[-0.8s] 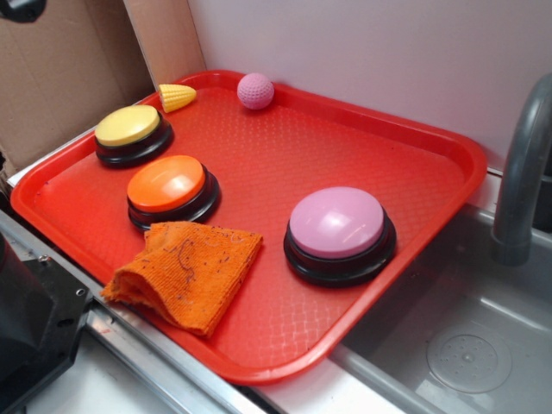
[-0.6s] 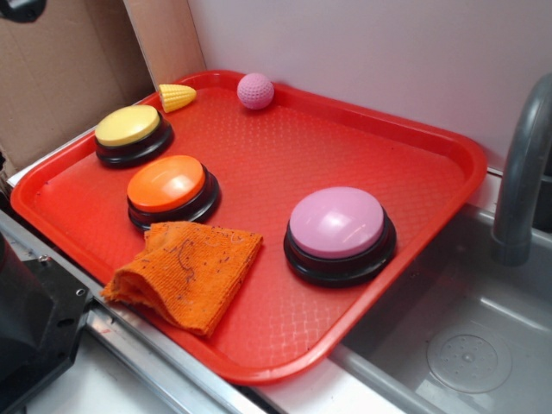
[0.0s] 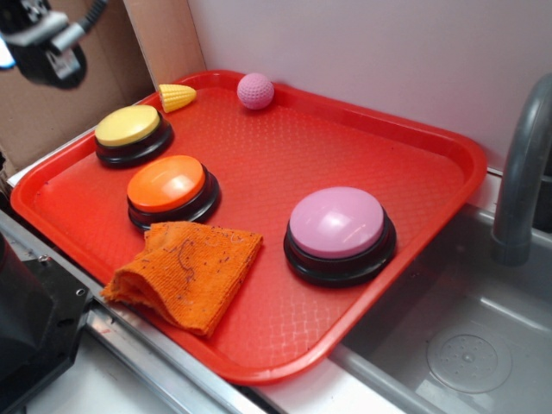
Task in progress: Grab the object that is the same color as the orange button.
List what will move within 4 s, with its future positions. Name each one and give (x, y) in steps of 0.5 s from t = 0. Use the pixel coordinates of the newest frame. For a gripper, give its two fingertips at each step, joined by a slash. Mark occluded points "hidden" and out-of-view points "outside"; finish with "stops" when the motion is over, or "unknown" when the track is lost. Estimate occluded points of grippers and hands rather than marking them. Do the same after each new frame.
orange cloth: (185, 273) (185, 274) (185, 275) (185, 275) (184, 275) (182, 271) (181, 256) (192, 188) (198, 148)
robot's right gripper: (16, 67)/(68, 79) (57, 158)/(122, 170) (103, 228)/(168, 234) (136, 259)/(195, 262) (148, 263)/(190, 264) (156, 260)/(177, 260) (159, 217)/(176, 219) (174, 137)/(191, 139) (154, 87)/(170, 90)

